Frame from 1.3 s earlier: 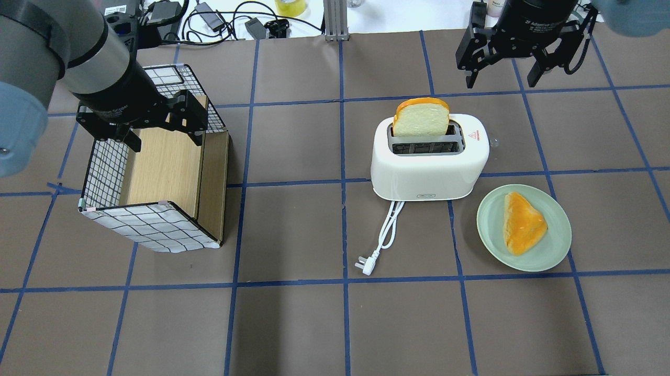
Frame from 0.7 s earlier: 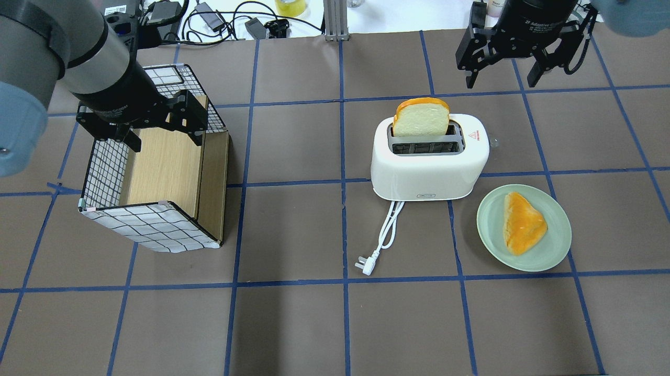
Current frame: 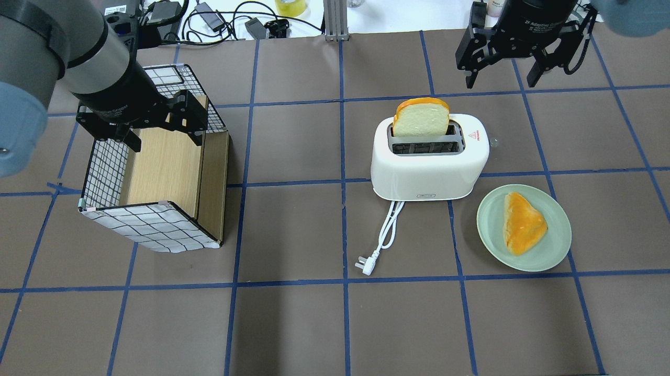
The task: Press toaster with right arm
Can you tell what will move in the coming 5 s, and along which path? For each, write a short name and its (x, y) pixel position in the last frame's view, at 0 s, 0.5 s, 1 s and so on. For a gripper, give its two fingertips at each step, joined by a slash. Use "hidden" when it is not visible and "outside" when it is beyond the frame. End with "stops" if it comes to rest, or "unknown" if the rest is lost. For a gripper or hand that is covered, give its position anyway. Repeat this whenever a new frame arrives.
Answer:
robot's right gripper: (471, 85)/(527, 84) (472, 84)/(529, 83) (483, 83)/(535, 80) (531, 88)/(542, 87) (528, 94)/(528, 94) (519, 106)/(519, 106) (509, 123)/(509, 123) (500, 123)/(501, 124) (494, 123)/(494, 123) (493, 128)/(494, 128) (490, 139)/(491, 140)

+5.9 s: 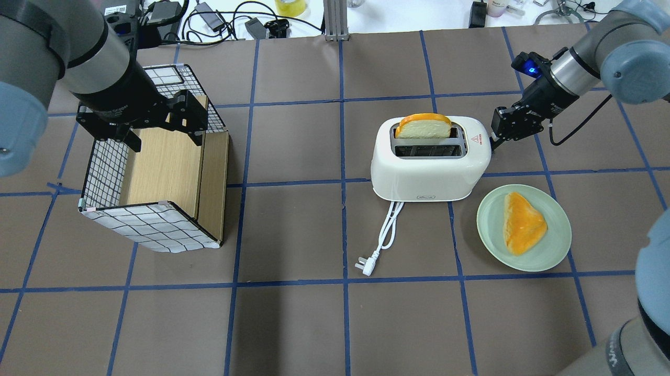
slice of bread: (423, 134) (426, 139) (426, 140) (419, 121) stops
robot's right gripper: (488, 147)/(488, 147) (488, 149)/(488, 149) (487, 150)/(487, 150) (504, 136)/(505, 136) (537, 115)/(542, 115) (556, 97)/(590, 97) (544, 81)/(599, 86) (494, 81)/(551, 85) (477, 87)/(535, 89) (466, 88)/(523, 92) (461, 90)/(517, 90)

